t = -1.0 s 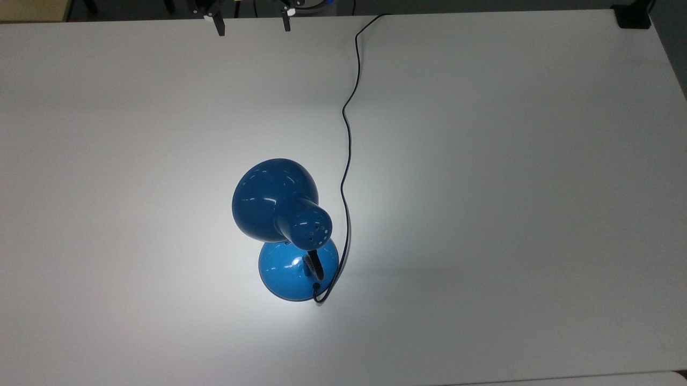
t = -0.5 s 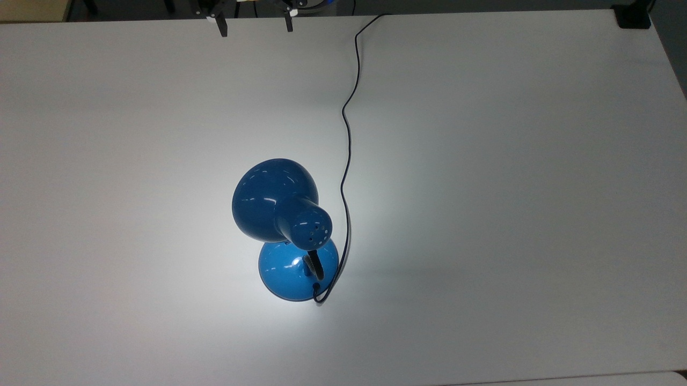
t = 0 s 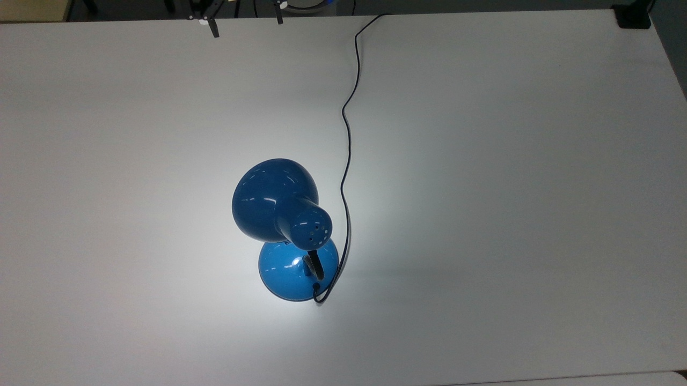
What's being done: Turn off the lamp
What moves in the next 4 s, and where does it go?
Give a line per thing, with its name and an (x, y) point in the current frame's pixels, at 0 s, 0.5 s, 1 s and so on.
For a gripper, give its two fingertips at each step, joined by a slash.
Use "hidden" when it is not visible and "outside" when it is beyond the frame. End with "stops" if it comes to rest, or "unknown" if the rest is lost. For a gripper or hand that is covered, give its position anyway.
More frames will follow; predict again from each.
robot gripper: (217, 36)/(280, 24) (212, 120)/(267, 107) (245, 176)/(263, 171) (268, 215)/(277, 213) (281, 239)/(287, 238) (286, 243)/(291, 242) (288, 243)/(293, 242) (285, 214)/(296, 211) (270, 145)/(297, 142)

